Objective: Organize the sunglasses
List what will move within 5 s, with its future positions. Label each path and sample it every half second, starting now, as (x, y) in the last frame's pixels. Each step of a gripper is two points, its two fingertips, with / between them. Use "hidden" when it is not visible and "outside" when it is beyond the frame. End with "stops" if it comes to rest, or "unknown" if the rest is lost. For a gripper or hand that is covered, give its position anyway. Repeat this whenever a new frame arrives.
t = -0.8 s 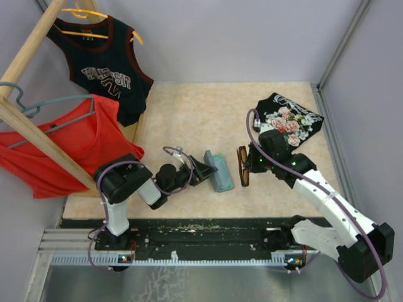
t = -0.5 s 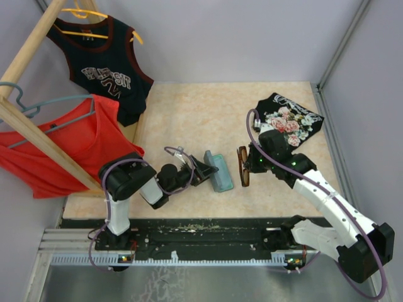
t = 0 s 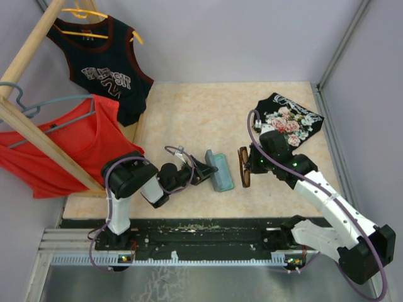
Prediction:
brown sunglasses: (244, 167) (237, 170) (227, 174) (221, 174) (219, 176) (217, 176) stops
blue-grey glasses case: (220, 171) (215, 174) (214, 176) stops
robot's left gripper: (212, 173)/(217, 168) (207, 176)/(213, 172) (206, 179)/(212, 175) stops
robot's right gripper: (247, 165)/(247, 165) (237, 169)/(237, 169) (228, 173)/(228, 173) (222, 172)/(222, 172) (219, 174)/(219, 174) (218, 174)/(218, 174) (216, 174)/(216, 174) (214, 176)/(214, 176) (215, 176)/(217, 176) (218, 171)/(222, 171) (230, 170)/(231, 170)

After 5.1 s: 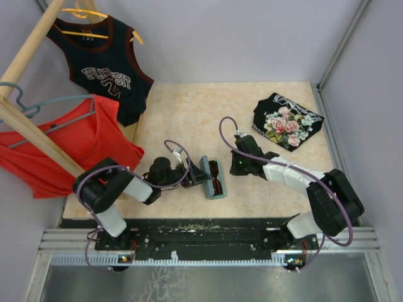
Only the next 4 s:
robot's left gripper: (204, 180)/(211, 177) (206, 178)/(214, 175) (205, 175)/(215, 173) (206, 173)/(218, 172) (206, 173)/(218, 173) (203, 173)/(218, 172) (196, 174)/(212, 174) (180, 158)/(198, 160) (147, 152)/(168, 154)
robot's right gripper: (230, 172)/(231, 172) (224, 178)/(224, 178) (223, 178)/(223, 178) (222, 177)/(222, 177) (222, 177)/(222, 177) (220, 178)/(220, 178) (221, 176)/(222, 176) (231, 164)/(233, 164) (245, 155)/(263, 151)

